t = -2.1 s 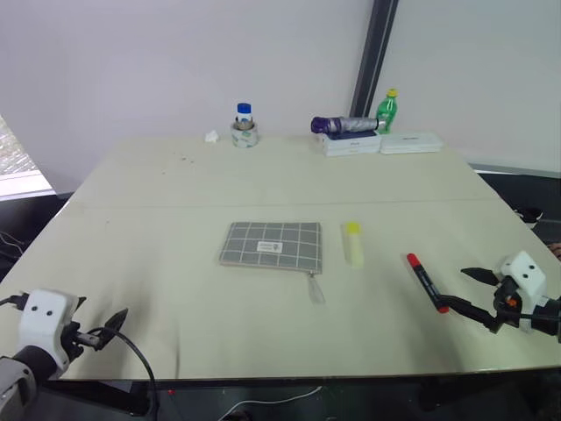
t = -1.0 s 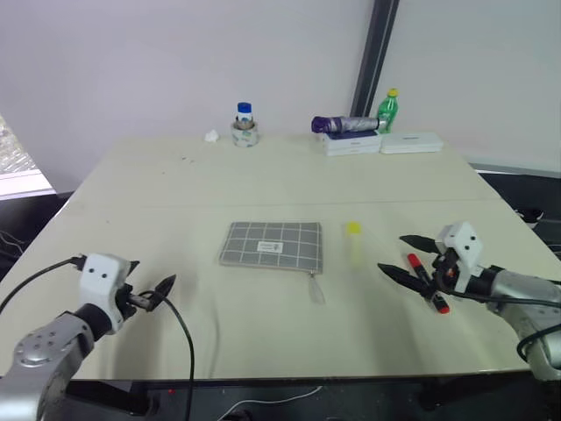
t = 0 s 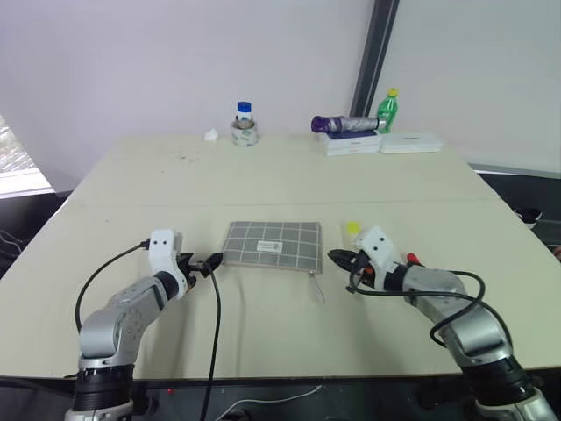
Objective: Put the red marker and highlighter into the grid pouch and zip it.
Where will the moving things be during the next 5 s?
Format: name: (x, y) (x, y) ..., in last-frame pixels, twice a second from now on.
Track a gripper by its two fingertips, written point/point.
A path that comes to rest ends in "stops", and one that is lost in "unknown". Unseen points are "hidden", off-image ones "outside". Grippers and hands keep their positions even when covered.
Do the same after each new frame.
gray grid pouch: (272, 246) (270, 246) (267, 245) (267, 245) (262, 245) (267, 245) (263, 247) (260, 245) (257, 239) (264, 242) (268, 239)
left gripper: (223, 253)/(197, 254) (232, 246)/(208, 244) (238, 245)/(217, 238) (204, 243)/(187, 214) (212, 262)/(211, 224) (228, 267)/(231, 230) (234, 271)/(237, 251) (231, 261)/(236, 253) (229, 258)/(224, 253) (239, 265)/(231, 260) (245, 264)/(236, 259)
right gripper: (328, 254)/(333, 251) (324, 252)/(329, 249) (319, 255)/(323, 250) (318, 258)/(322, 252) (316, 258)/(321, 252) (316, 258)/(320, 252) (313, 258)/(317, 251) (316, 252)/(319, 239) (319, 241)/(337, 218) (302, 245)/(323, 230) (305, 238)/(307, 236)

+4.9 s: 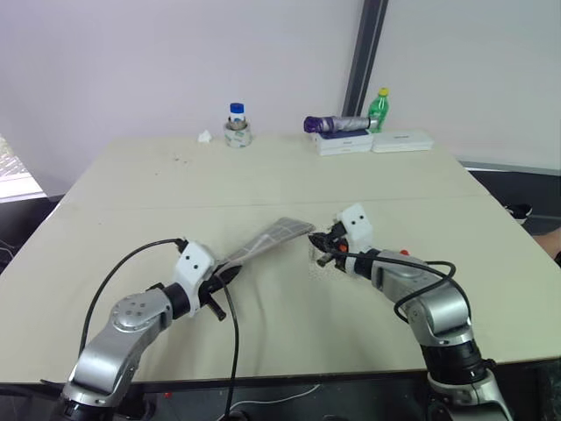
gray grid pouch: (266, 240) (278, 236) (301, 231) (287, 222) (267, 214) (271, 216) (279, 217) (286, 217) (295, 226) (305, 240) (312, 246)
yellow highlighter: hidden (354, 244) (354, 244) (354, 244) (353, 241) (349, 234) (330, 223) (328, 228) (325, 237) (321, 249) (318, 252)
left gripper: (242, 266)/(233, 261) (257, 259)/(250, 254) (272, 258)/(266, 253) (259, 249)/(254, 244) (242, 240)/(238, 235) (247, 243)/(243, 236) (259, 243)/(255, 237) (264, 244)/(259, 238) (272, 252)/(269, 246) (283, 264)/(283, 257) (290, 268)/(291, 261)
right gripper: (309, 237)/(311, 234) (288, 245)/(292, 241) (268, 260)/(270, 255) (293, 260)/(302, 246) (339, 248)/(352, 238) (351, 247)/(358, 240) (337, 239)/(348, 227) (335, 244)/(347, 233) (331, 254)/(344, 241) (326, 266)/(339, 249) (323, 279)/(344, 246)

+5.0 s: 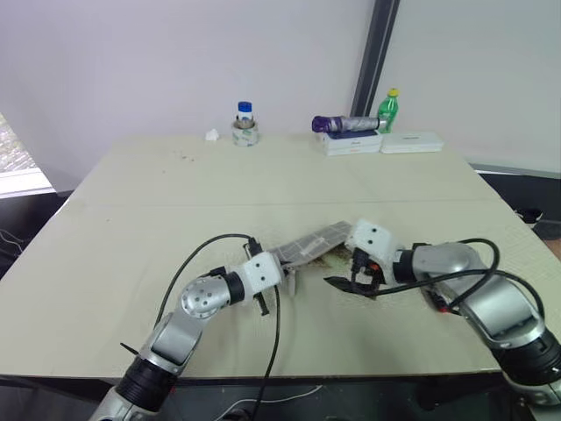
gray grid pouch: (312, 246) (311, 225) (316, 224) (314, 227) (318, 230) (324, 241) (329, 242) (336, 223) (349, 220) (349, 220) (330, 236)
yellow highlighter: (318, 252) (315, 227) (320, 225) (321, 228) (326, 230) hidden hidden hidden hidden hidden hidden
red and black marker: (428, 282) (428, 282) (428, 282) (373, 246) (357, 248) (345, 255) (334, 250) (332, 225) hidden hidden hidden
left gripper: (290, 268)/(291, 261) (284, 246)/(281, 240) (289, 245)/(286, 239) (281, 246)/(278, 239) (283, 247)/(280, 241) (295, 253)/(294, 247) (302, 256)/(302, 251) (303, 240)/(298, 235) (318, 240)/(314, 234) (319, 240)/(316, 235) (299, 239)/(288, 233)
right gripper: (323, 279)/(344, 246) (395, 279)/(414, 254) (427, 299)/(437, 293) (387, 264)/(393, 253) (372, 261)/(379, 251) (357, 261)/(360, 253) (338, 257)/(344, 245) (343, 244)/(355, 216) (315, 252)/(330, 232) (318, 243)/(322, 239) (361, 225)/(365, 220)

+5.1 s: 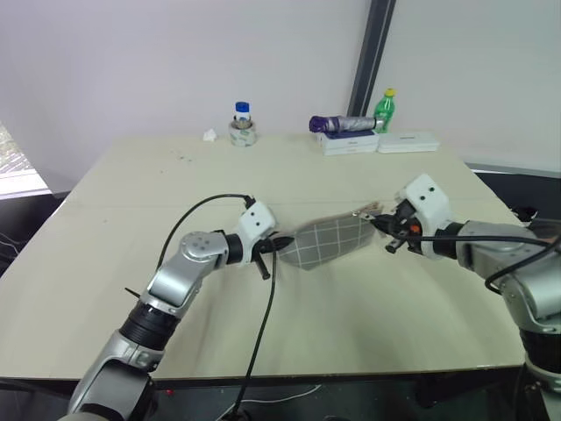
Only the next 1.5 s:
gray grid pouch: (326, 239) (318, 239) (307, 228) (295, 215)
left gripper: (295, 239)/(282, 232) (284, 238)/(274, 232) (275, 231)/(268, 223) (264, 222)/(260, 212)
right gripper: (370, 221)/(373, 217) (376, 217)/(380, 213) (371, 229)/(382, 221) (366, 246)/(387, 232)

